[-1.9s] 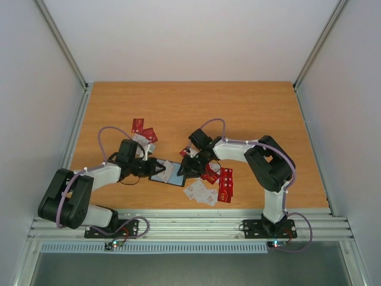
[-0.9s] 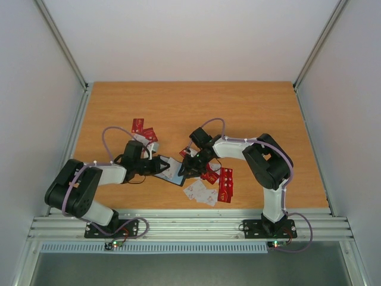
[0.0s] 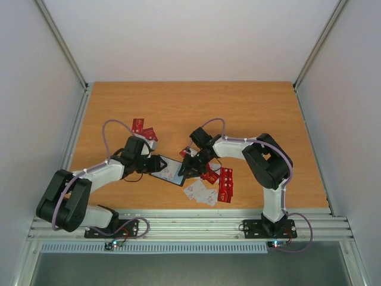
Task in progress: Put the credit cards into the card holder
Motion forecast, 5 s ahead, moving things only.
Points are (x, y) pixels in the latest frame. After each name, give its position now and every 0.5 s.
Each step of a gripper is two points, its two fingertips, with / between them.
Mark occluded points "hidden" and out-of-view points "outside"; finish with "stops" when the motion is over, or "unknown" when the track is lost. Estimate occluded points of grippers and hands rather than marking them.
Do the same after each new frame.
white patterned credit card: (170, 169) (170, 170) (172, 170) (173, 170) (173, 171) (174, 171) (174, 172) (177, 169) (180, 165) stops
robot's left gripper: (160, 166)/(166, 165) (164, 167)/(169, 166) (167, 168)/(172, 168) (170, 168)/(174, 168) (169, 167)/(174, 166) (165, 168)/(172, 168) (169, 169)/(175, 169) (171, 168)/(177, 167) (172, 168)/(179, 166) (150, 157)/(164, 154) (151, 169)/(163, 165)
robot's right gripper: (179, 175)/(184, 177) (179, 175)/(184, 177) (179, 175)/(184, 177) (179, 175)/(184, 177) (179, 174)/(184, 177) (180, 174)/(184, 177) (180, 174)/(184, 176) (180, 170)/(185, 172) (183, 163)/(188, 165) stops

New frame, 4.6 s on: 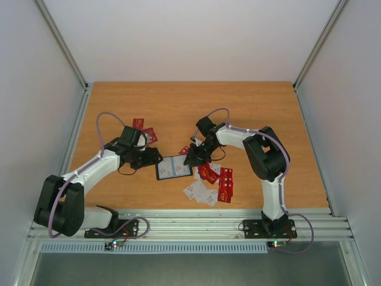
black card holder: (174, 167) (174, 167) (175, 166) (175, 164) (177, 164) (179, 163) stops
robot's left gripper: (148, 162)/(162, 158) (154, 169)/(165, 164) (158, 167)/(168, 162) (161, 162)/(170, 158) (167, 158)/(176, 155) (172, 157)/(181, 155) (175, 157)/(183, 154) (181, 159)/(184, 158) (179, 157)/(179, 157) (179, 162)/(179, 162) (180, 163)/(180, 163)
robot's right gripper: (185, 164)/(189, 166) (185, 164)/(190, 166) (185, 164)/(189, 166) (183, 164)/(187, 166) (181, 163)/(185, 165) (182, 163)/(187, 165) (186, 154)/(191, 156) (201, 155)/(206, 157) (199, 154)/(203, 156) (197, 156)/(200, 158) (192, 160)/(195, 162)

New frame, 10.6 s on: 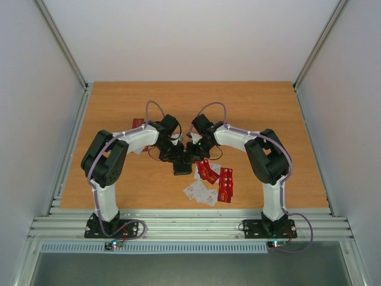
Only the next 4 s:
robot's left gripper: (182, 163)/(182, 163) (182, 163)/(182, 163) (182, 163)/(182, 163) (182, 163)/(182, 163) (177, 162)/(180, 161) (149, 127)/(167, 126) (111, 131)/(135, 132) (108, 146)/(129, 145) (112, 134)/(132, 134)
robot's right gripper: (185, 161)/(187, 161) (185, 162)/(186, 162) (185, 162)/(185, 162) (185, 163)/(185, 163) (182, 163)/(183, 163) (181, 120)/(201, 118) (242, 108)/(267, 109) (246, 141)/(267, 140) (247, 136)/(267, 136)

